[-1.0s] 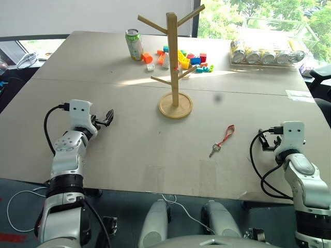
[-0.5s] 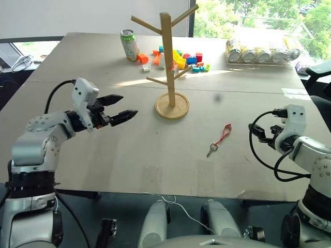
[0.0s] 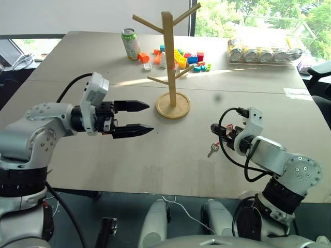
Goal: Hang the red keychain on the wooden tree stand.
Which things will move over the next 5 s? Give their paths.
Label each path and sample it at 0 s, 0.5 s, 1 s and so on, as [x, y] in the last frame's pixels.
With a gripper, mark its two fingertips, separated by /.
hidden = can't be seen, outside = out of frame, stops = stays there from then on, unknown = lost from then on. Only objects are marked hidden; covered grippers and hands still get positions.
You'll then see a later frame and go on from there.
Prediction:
key with red strap keychain: [219, 139] [219, 139] [219, 139] [219, 139] [218, 137] [216, 132] [217, 127] [217, 102] [187, 94] [180, 86] [175, 86]
left gripper: [154, 128]/[149, 106] [156, 130]/[152, 108] [157, 132]/[152, 110] [158, 131]/[152, 110] [159, 130]/[153, 109] [158, 127]/[151, 106] [156, 121]/[148, 100] [155, 103]/[145, 82] [145, 92]/[131, 72] [143, 93]/[129, 73] [142, 92]/[128, 73]
right gripper: [212, 127]/[232, 126] [217, 134]/[239, 132] [212, 134]/[233, 134] [210, 132]/[229, 135] [211, 130]/[224, 133] [212, 126]/[220, 127] [217, 121]/[219, 120] [216, 97]/[218, 95] [185, 86]/[187, 84] [179, 80]/[181, 78] [174, 80]/[176, 78]

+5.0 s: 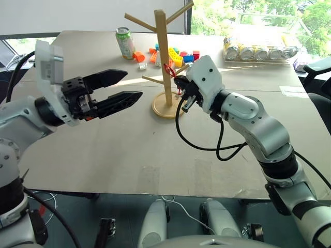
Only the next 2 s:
left gripper: [142, 92]/[128, 73] [141, 91]/[126, 71] [140, 90]/[125, 70] [136, 88]/[120, 67] [131, 88]/[115, 67]
right gripper: [174, 80]/[176, 78] [173, 83]/[175, 81] [172, 82]/[174, 80] [171, 97]/[184, 80] [179, 104]/[194, 83]

